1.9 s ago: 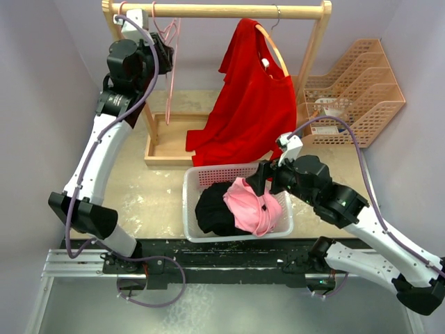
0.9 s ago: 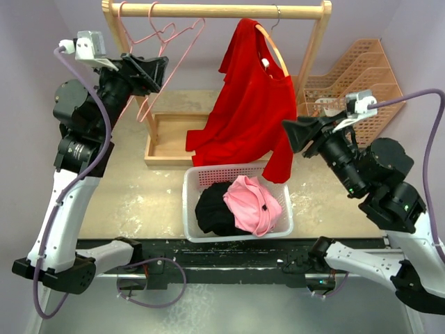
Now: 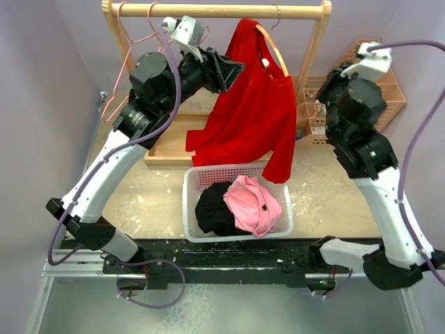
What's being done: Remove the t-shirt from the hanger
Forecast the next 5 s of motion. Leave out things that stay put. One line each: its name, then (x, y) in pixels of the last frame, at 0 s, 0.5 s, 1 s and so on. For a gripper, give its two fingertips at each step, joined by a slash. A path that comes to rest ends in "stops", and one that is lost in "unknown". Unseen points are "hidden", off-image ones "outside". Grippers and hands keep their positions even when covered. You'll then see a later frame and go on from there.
red t-shirt: (249, 110) (249, 111) (248, 112) (247, 113) (247, 113) (249, 114) (249, 114) (245, 102) (244, 91) (247, 98) (231, 95)
wooden hanger: (270, 54) (269, 54) (269, 54) (268, 55) (269, 55) (271, 55) (271, 55) (272, 49) (275, 42) (265, 47) (235, 49)
robot's left gripper: (231, 58)/(244, 64) (261, 52)/(275, 57) (260, 49)/(274, 52) (258, 42)/(269, 41) (261, 41)/(270, 40) (267, 42)/(274, 42) (270, 43)/(276, 42) (274, 43)/(275, 43) (279, 48)/(279, 48) (267, 60)/(267, 60) (239, 58)/(239, 58)
robot's right gripper: (330, 72)/(330, 72) (299, 75)/(299, 75) (292, 76)/(292, 76) (286, 79)/(286, 79) (284, 80)/(284, 80) (282, 82)/(282, 82) (281, 83)/(281, 83) (280, 85)/(280, 85) (282, 89)/(282, 89) (283, 94)/(283, 94) (284, 94)/(284, 94)

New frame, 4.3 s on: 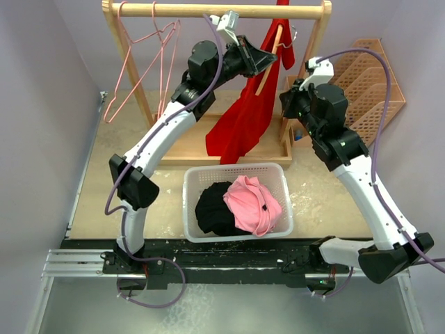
red t-shirt: (252, 99) (237, 95) (224, 105) (221, 118) (222, 124) (222, 124) (221, 124) (220, 124) (218, 128) (217, 133) (216, 136)
wooden hanger: (275, 46) (244, 48) (230, 63) (227, 83) (227, 95) (226, 95) (224, 96) (221, 99) (221, 108) (222, 114) (221, 118)
robot's left gripper: (275, 56)/(275, 56) (245, 59)/(245, 59) (229, 69)/(229, 69) (226, 109)/(226, 109) (223, 102)/(223, 102) (223, 104)/(223, 104) (222, 106)/(222, 106) (219, 109)/(219, 109) (215, 121)/(215, 121) (213, 134)/(213, 134) (212, 140)/(212, 140)
robot's right gripper: (282, 94)/(282, 94) (285, 94)/(285, 94) (283, 95)/(283, 95) (271, 89)/(273, 88) (229, 106)/(239, 101) (224, 106)/(236, 100) (225, 98)/(237, 94) (235, 89)/(235, 89) (260, 55)/(260, 55) (264, 58)/(264, 58) (266, 60)/(266, 60)

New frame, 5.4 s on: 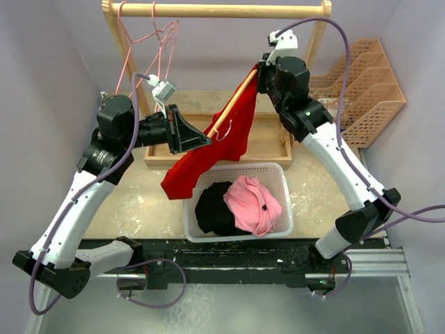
red t-shirt: (214, 141) (217, 143) (220, 143) (221, 146) (220, 154) (216, 170) stops
wooden hanger: (220, 120) (222, 122) (224, 122) (227, 120) (237, 98) (225, 87) (227, 78) (220, 62) (217, 59) (213, 62) (217, 68)
robot's left gripper: (211, 142)/(211, 142) (212, 142)/(212, 142) (213, 143)/(213, 143) (214, 144)/(214, 144) (225, 123)/(225, 123) (225, 95)/(225, 95) (229, 74)/(229, 74) (223, 51)/(223, 51) (215, 37)/(215, 37) (207, 42)/(208, 39) (200, 56)/(206, 41)
robot's right gripper: (262, 68)/(262, 68) (266, 77)/(266, 77) (270, 77)/(270, 77) (269, 85)/(269, 85) (248, 99)/(248, 99) (242, 129)/(242, 129) (252, 139)/(252, 139) (253, 144)/(253, 144) (253, 148)/(253, 148) (252, 148)/(252, 148) (256, 143)/(256, 143)

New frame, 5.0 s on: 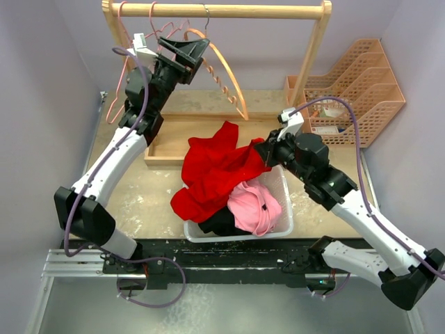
red t-shirt: (216, 173) (227, 162) (265, 140) (270, 128) (255, 127) (253, 127) (250, 162) (232, 141) (229, 147) (231, 172) (236, 193)
wooden hanger: (218, 69) (212, 64) (213, 65) (211, 67) (209, 68) (209, 68) (206, 68) (208, 68) (207, 68) (202, 68) (207, 68)
pink wire hanger: (133, 62) (133, 62) (135, 63) (137, 64) stops
pink garment: (252, 205) (254, 204) (261, 204) stops
robot's left gripper: (201, 57)/(206, 41) (199, 56)/(206, 47) (192, 67)/(204, 70) (182, 77)/(197, 89) (171, 82)/(191, 95) (172, 93)/(192, 103) (173, 101)/(193, 110) (174, 104)/(194, 112) (164, 105)/(185, 113) (169, 109)/(190, 118) (193, 129)/(207, 144)
robot's right gripper: (255, 144)/(255, 144) (271, 113)/(271, 113) (301, 63)/(301, 63) (289, 37)/(289, 37) (251, 49)/(251, 49) (284, 34)/(284, 34) (240, 56)/(240, 56) (241, 49)/(241, 49) (222, 60)/(222, 60) (240, 109)/(240, 109) (262, 159)/(262, 159)

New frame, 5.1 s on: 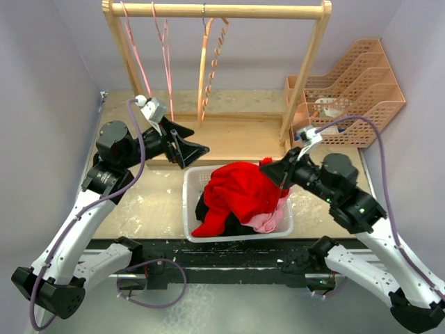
red t-shirt: (237, 196) (236, 198) (232, 203) (229, 200) (246, 196) stops
wooden hanger: (208, 68) (204, 68) (206, 68) (215, 68) (210, 67) (213, 65) (217, 65) (213, 65) stops
white plastic basket: (238, 202) (238, 202) (237, 202) (232, 199) (246, 196) stops
black garment: (221, 210) (221, 210) (220, 210) (216, 207) (229, 205) stops
robot's left gripper: (195, 132)/(208, 148) (201, 161)/(214, 175) (199, 166)/(214, 178) (199, 170)/(213, 180) (194, 165)/(210, 175) (181, 159)/(200, 169) (161, 156)/(185, 161) (147, 149)/(171, 147) (127, 157)/(146, 147) stops
robot's right gripper: (260, 167)/(260, 167) (245, 191)/(245, 191) (238, 205)/(238, 205) (233, 200)/(240, 200) (246, 185)/(268, 180) (254, 169)/(278, 162) (298, 128)/(325, 133) (351, 122)/(369, 139) (347, 135)/(365, 152) (343, 134)/(362, 149) (342, 134)/(361, 150)

